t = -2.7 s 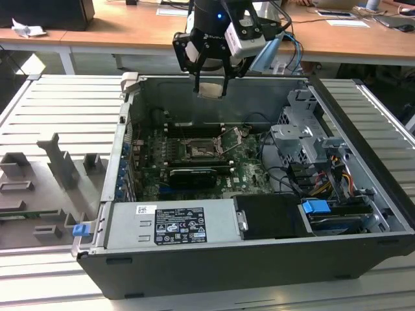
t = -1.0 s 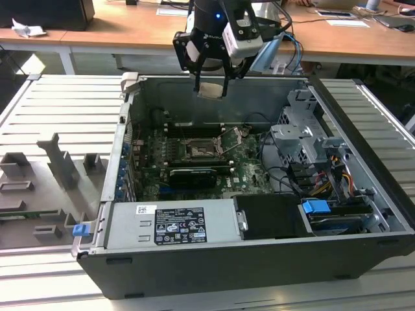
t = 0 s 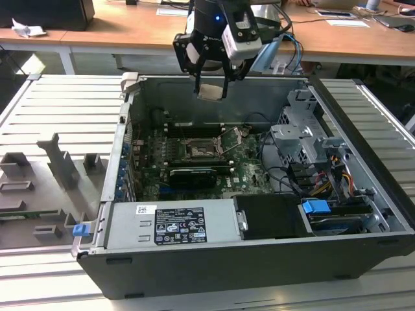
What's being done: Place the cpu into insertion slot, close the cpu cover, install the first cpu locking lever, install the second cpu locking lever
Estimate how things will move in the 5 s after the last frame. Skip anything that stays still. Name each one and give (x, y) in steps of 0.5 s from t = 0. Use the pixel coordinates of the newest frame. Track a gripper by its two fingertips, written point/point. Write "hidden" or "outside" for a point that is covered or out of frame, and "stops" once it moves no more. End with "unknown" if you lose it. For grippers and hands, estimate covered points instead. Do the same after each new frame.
gripper: (222, 97)/(199, 94) (222, 98)/(200, 95) (223, 99)/(200, 94) (223, 99)/(201, 94) (223, 100)/(202, 94) (224, 101)/(203, 94) (224, 102)/(204, 93) (224, 103)/(205, 94) stops

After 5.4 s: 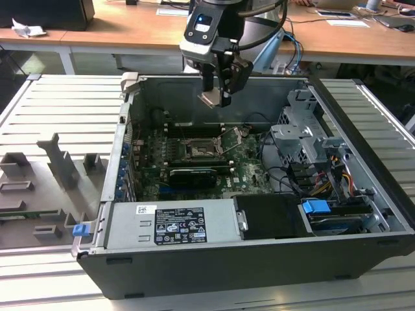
silver CPU chip: (213, 98) (213, 100) (213, 102) (213, 104) (213, 105) (213, 106) (213, 107) (213, 108) (213, 110) stops
gripper: (223, 107)/(209, 95) (223, 109)/(209, 98) (222, 112)/(210, 99) (222, 113)/(211, 101) (221, 114)/(211, 101) (221, 115)/(211, 102) (221, 117)/(212, 104) (219, 119)/(213, 106) (219, 120)/(214, 106) stops

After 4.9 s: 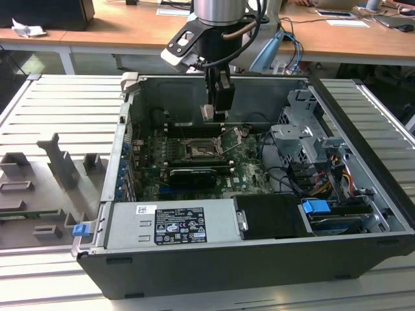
silver CPU chip: (213, 112) (213, 113) (213, 115) (213, 116) (212, 119) (211, 123) (210, 126) (209, 129) (209, 130) stops
gripper: (218, 122)/(214, 108) (218, 124)/(214, 110) (218, 125)/(213, 111) (217, 127)/(213, 113) (216, 131)/(212, 116) (216, 132)/(212, 118) (215, 136)/(211, 122) (213, 139)/(210, 125) stops

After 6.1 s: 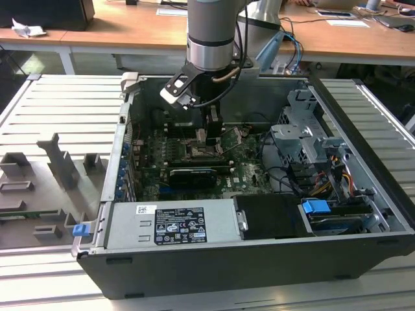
silver CPU chip: (207, 135) (206, 137) (205, 139) (204, 141) (203, 143) (203, 144) (203, 145) stops
gripper: (211, 145)/(208, 132) (208, 147)/(205, 133) (206, 149)/(204, 136) (206, 151)/(204, 138) (206, 153)/(203, 139) (205, 154)/(203, 140) (205, 154)/(203, 141) stops

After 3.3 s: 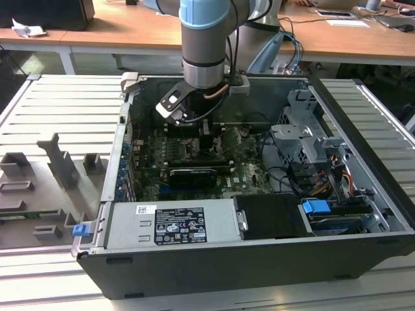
gripper: (204, 155)/(203, 142) (204, 156)/(203, 142) (204, 156)/(203, 143) (204, 157)/(203, 144) (204, 157)/(203, 144) (204, 158)/(202, 143) (204, 157)/(202, 142) (204, 155)/(203, 141) (204, 149)/(203, 145) (203, 146)/(203, 146) (204, 145)/(204, 145)

